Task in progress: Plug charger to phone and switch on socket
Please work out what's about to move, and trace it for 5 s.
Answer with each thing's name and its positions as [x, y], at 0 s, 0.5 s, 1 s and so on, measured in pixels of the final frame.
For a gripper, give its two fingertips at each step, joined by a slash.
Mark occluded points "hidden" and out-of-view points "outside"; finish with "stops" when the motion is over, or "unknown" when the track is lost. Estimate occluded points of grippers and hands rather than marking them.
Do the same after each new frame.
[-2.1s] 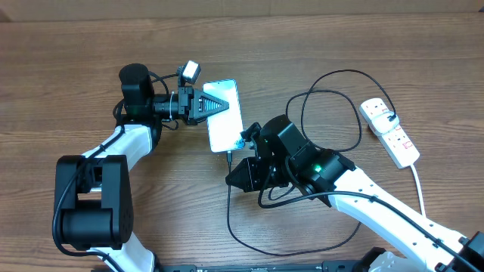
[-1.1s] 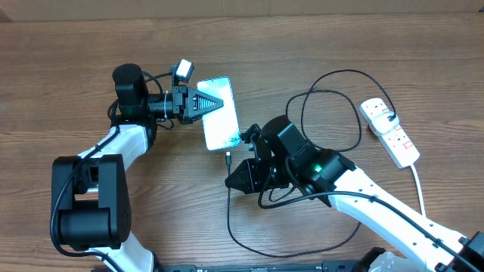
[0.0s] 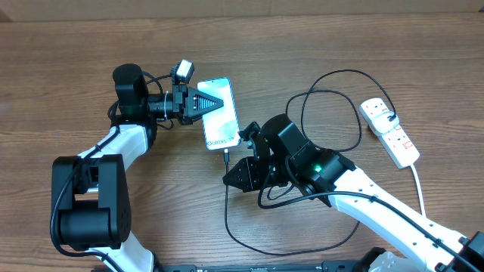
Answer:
robot's right gripper: [227, 180]/[227, 180] [225, 178]/[225, 178] [225, 178]/[225, 178] [225, 178]/[225, 178] [225, 178]/[225, 178] [224, 178]/[224, 178] [226, 174]/[226, 174] [225, 171]/[225, 171] [227, 166]/[227, 166] [231, 157]/[231, 157] [233, 171]/[249, 164]

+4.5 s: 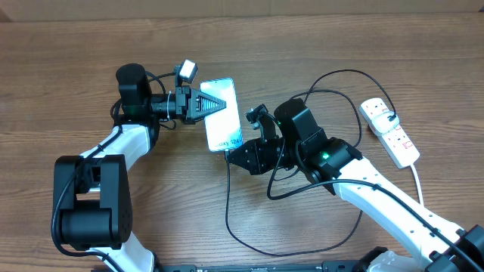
Galaxy smartphone: [222, 114] [222, 114] [222, 115] [221, 108] [224, 108] [241, 127] [248, 149] [231, 156] [231, 162] [228, 161] [225, 159]
black charger cable plug: [227, 155] [227, 155] [228, 155] [229, 149] [233, 148] [247, 166] [249, 185] [231, 191] [229, 197] [226, 195] [224, 193]
robot's left gripper: [226, 105]/[225, 105] [227, 105]/[227, 105] [227, 105]/[227, 105] [225, 100]/[225, 100] [226, 97]/[226, 97] [262, 115]/[262, 115] [240, 140]/[240, 140] [233, 149]/[236, 148] [231, 158]/[237, 157] [222, 156]/[237, 152] [209, 154]/[230, 149]
robot's right gripper: [230, 158]/[231, 157] [232, 172]/[247, 165] [228, 165]/[236, 163] [227, 157]/[227, 157] [225, 155]/[230, 154] [252, 166]/[285, 156] [293, 173]/[335, 168] [275, 169]/[317, 168] [270, 170]/[310, 174] [268, 172]/[309, 175] [271, 175]/[312, 179]

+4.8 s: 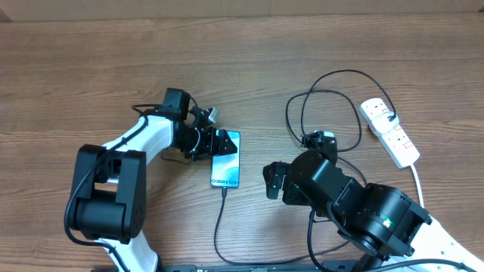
robot's left gripper: [216, 154]/[234, 150] [199, 153]/[223, 148] [177, 135]/[207, 132] [119, 165]/[168, 170] [126, 185]/[168, 180] [122, 153]/[159, 140] [120, 165]/[155, 151] [120, 161]/[153, 150] [130, 164]/[161, 154] stops
robot's right gripper: [269, 172]/[309, 175] [271, 175]/[312, 179] [280, 159]/[319, 172] [291, 163]/[330, 178] [293, 162]/[332, 179] [302, 169]/[342, 187] [303, 170]/[343, 187] [302, 170]/[342, 188] [341, 180]/[356, 189] [381, 163]/[381, 163] [397, 136]/[397, 136]

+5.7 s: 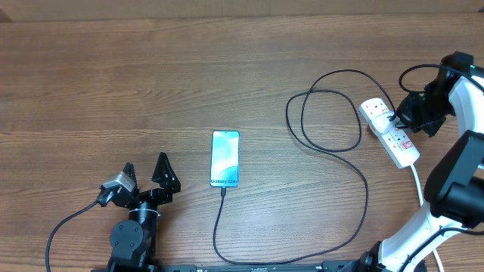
robot's right gripper: [398, 126]/[398, 126] [399, 127]/[399, 127] [397, 131]/[397, 131] [461, 65]/[461, 65] outside [467, 68]/outside outside outside outside [461, 204]/outside [381, 144]/[420, 147]

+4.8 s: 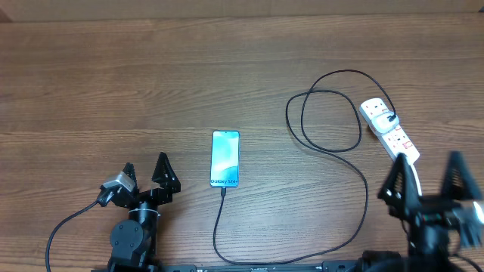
robot's left gripper: [130, 164]/[162, 154] [130, 164]/[162, 154] [130, 164]/[162, 154] [130, 164]/[162, 154] [130, 164]/[162, 154] [130, 164]/[162, 154] [130, 164]/[162, 154] [129, 165]/[160, 153] [128, 161]/[167, 158] stops
robot's right gripper: [404, 154]/[453, 152] [367, 145]/[402, 150] [361, 148]/[393, 154] [361, 148]/[393, 154] [360, 149]/[395, 154] [353, 151]/[394, 151] stops

